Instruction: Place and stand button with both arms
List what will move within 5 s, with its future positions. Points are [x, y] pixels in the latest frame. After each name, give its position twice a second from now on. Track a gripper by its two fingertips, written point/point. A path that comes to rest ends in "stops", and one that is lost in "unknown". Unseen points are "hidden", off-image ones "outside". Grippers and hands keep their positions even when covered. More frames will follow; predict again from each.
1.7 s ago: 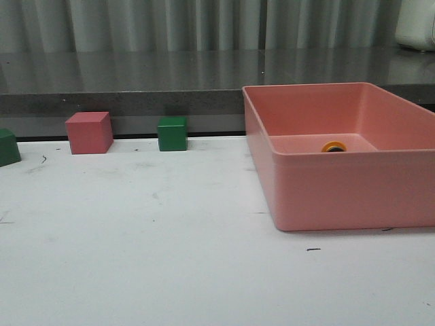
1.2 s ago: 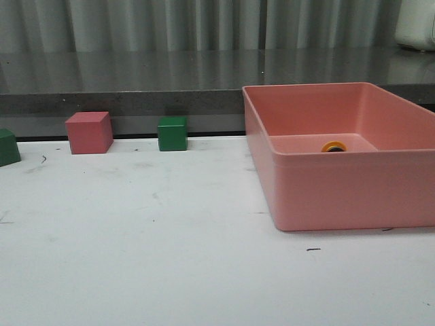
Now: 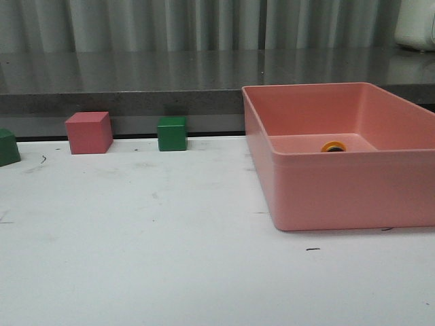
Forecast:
yellow-capped push button: [337, 164] [337, 164] [337, 164] [337, 164] [337, 164] [337, 164] [337, 164] [330, 114] [322, 53] [208, 56] [168, 125]
robot's right gripper: outside outside outside [360, 56]/[411, 64] [326, 112]/[371, 114] [311, 144]/[353, 146] [314, 162]/[344, 163] [314, 136]/[338, 138] [305, 37]/[330, 41] [159, 32]/[190, 38] [102, 156]/[136, 158]

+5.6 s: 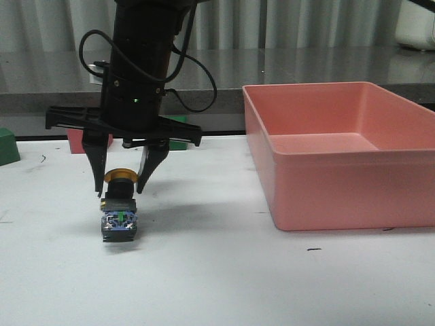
robot's right gripper: [101, 190]/[134, 193] [98, 189]/[129, 193] [95, 186]/[130, 191] [97, 151]/[115, 155] [130, 88]/[130, 88] outside outside outside outside stops

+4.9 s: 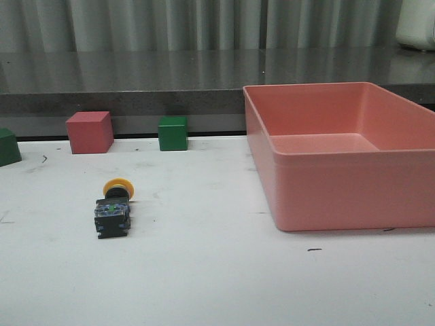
yellow-capped push button: [113, 209] [113, 209] [113, 209] [113, 209] [113, 209] [113, 209] [114, 209] [113, 176] [109, 167] [105, 159] [102, 151]
robot's left gripper: outside outside/[55, 100] [49, 147]/[110, 142] [82, 189]/[138, 185] [100, 204]/[155, 201] [110, 206]/[142, 204] [113, 206]/[138, 205] [110, 170]/[135, 170] [98, 123]/[122, 123] [97, 127]/[120, 128] [95, 133]/[117, 137]

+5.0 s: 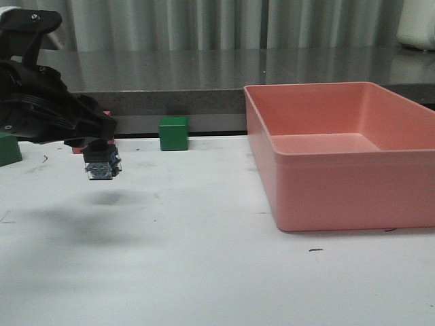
yellow-capped push button: [101, 150] [102, 162] [102, 173] [102, 177] stops
robot's left gripper: [96, 134]/[118, 138] [97, 146]/[119, 151] [98, 160]/[119, 166] [99, 164]/[120, 170] [98, 148]/[130, 159] [50, 80]/[87, 84] outside outside stops

